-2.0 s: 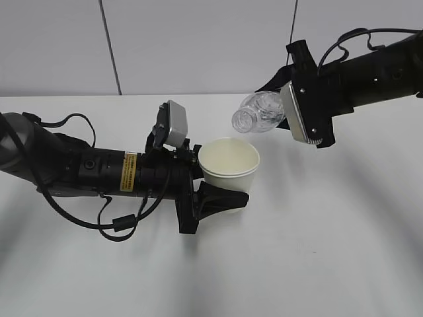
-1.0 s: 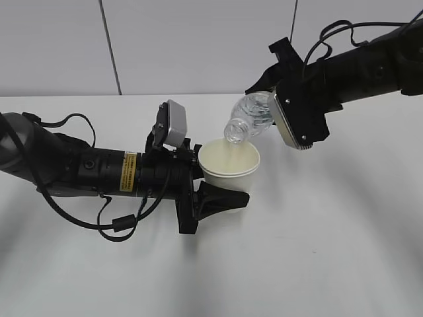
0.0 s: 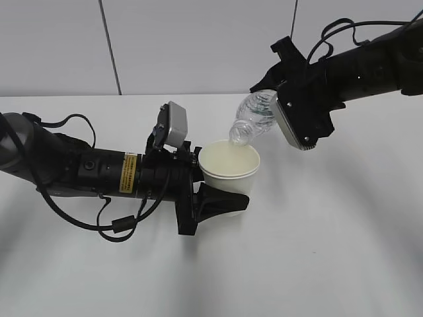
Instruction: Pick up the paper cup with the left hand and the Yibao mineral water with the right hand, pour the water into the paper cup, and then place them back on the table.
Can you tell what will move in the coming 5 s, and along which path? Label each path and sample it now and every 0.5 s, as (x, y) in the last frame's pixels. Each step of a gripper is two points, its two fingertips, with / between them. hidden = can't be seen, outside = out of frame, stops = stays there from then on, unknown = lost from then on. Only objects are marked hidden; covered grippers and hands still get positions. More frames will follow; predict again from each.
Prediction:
clear water bottle with green label: (264, 108) (259, 109) (259, 108) (257, 101) (256, 96) (256, 94) (255, 91) stops
robot's right gripper: (268, 113)/(255, 89) (264, 114)/(251, 91) (265, 111)/(251, 89) (264, 98)/(249, 75) (264, 98)/(249, 75) (264, 98)/(249, 75) (263, 92)/(249, 69) stops

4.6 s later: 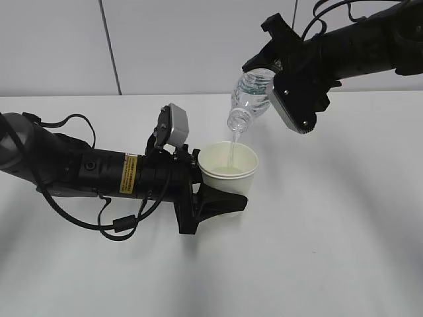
white paper cup: (228, 177) (228, 177) (228, 178) (228, 178) (228, 176) (225, 174) (221, 171) (214, 168) (200, 162) (180, 152) (170, 140)
clear water bottle with green label: (255, 89) (255, 89) (255, 89) (255, 89) (255, 89) (255, 88) (256, 87) (255, 79) (250, 67) (247, 65) (248, 69)
robot's left gripper: (239, 180)/(245, 199) (239, 180)/(245, 199) (239, 180)/(245, 199) (239, 180)/(245, 199) (239, 180)/(245, 199) (239, 177)/(245, 196) (232, 172)/(239, 190) (224, 169)/(231, 186) (212, 163)/(219, 180) (186, 146)/(193, 161) (176, 134)/(183, 149)
robot's right gripper: (263, 89)/(248, 67) (263, 89)/(248, 67) (263, 89)/(248, 67) (263, 89)/(248, 67) (262, 89)/(248, 67) (260, 91)/(246, 68) (259, 92)/(247, 67) (257, 93)/(251, 65) (253, 90)/(260, 65) (240, 90)/(254, 71) (232, 85)/(249, 72)

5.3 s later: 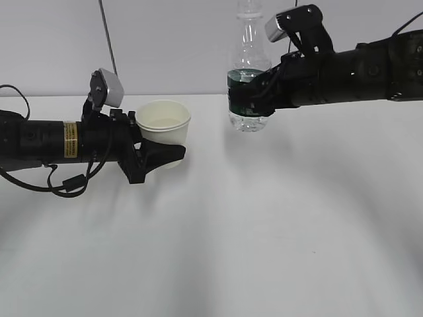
white paper cup: (163, 133) (163, 142) (164, 153) (165, 164) (165, 165) (162, 164) stops
clear water bottle with green label: (249, 71) (258, 67) (257, 65) (255, 64) (256, 60) (256, 58) (255, 57) (255, 56) (252, 52) (253, 36) (255, 20)
robot's left gripper: (176, 134)/(183, 149) (174, 141)/(182, 156) (175, 150)/(184, 164) (175, 160)/(185, 176) (176, 161)/(187, 179) (159, 164)/(168, 182) (138, 167)/(143, 188) (98, 161)/(108, 176) (72, 120)/(92, 125) (72, 84)/(87, 83) (80, 87)/(92, 85)
robot's right gripper: (234, 96)/(251, 86) (243, 89)/(261, 80) (241, 86)/(258, 76) (239, 85)/(256, 76) (239, 81)/(257, 71) (239, 79)/(257, 70) (239, 79)/(257, 69) (239, 78)/(256, 69) (234, 76)/(251, 66) (237, 53)/(256, 42) (237, 48)/(256, 37)

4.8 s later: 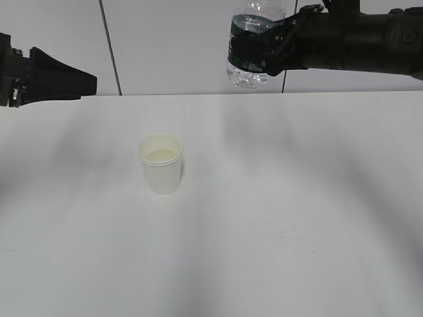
clear water bottle with green label: (254, 25) (256, 16) (266, 9) (282, 31) (297, 60) (288, 103) (279, 128) (278, 138) (279, 149) (274, 146) (275, 149)
robot's left gripper: (85, 89)/(94, 86) (63, 70)/(80, 74) (44, 50)/(64, 61) (44, 49)/(64, 61) (44, 49)/(64, 61) (44, 49)/(64, 61) (43, 49)/(63, 60) (41, 49)/(61, 60) stops
robot's right gripper: (238, 48)/(256, 38) (239, 37)/(258, 27) (250, 20)/(270, 8) (262, 30)/(282, 16) (279, 80)/(299, 69) (269, 127)/(287, 115) (263, 148)/(279, 136) (261, 158)/(278, 146) (255, 163)/(277, 146) (257, 168)/(277, 149) (264, 172)/(284, 151)

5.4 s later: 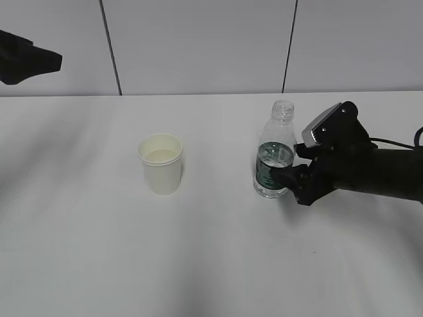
robot's left gripper: (39, 48)/(59, 59) (39, 48)/(59, 59) (39, 48)/(58, 59) (39, 48)/(58, 58) (42, 49)/(60, 58) (63, 53)/(76, 61) stops
robot's right gripper: (274, 175)/(294, 153) (292, 168)/(313, 144) (328, 159)/(353, 134) (345, 130)/(382, 120) (368, 85)/(410, 78) (397, 46)/outside outside outside outside outside outside

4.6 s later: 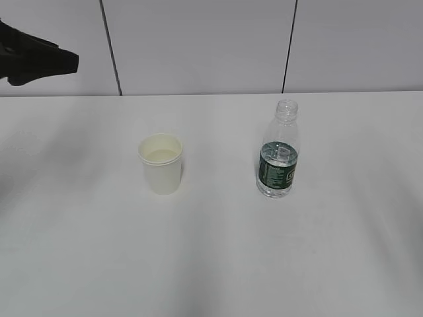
robot's left gripper: (62, 52)/(76, 61) (62, 52)/(76, 61) (62, 52)/(76, 61) (61, 52)/(75, 60) (60, 52)/(75, 60) (43, 3)/(62, 10) outside outside outside outside outside

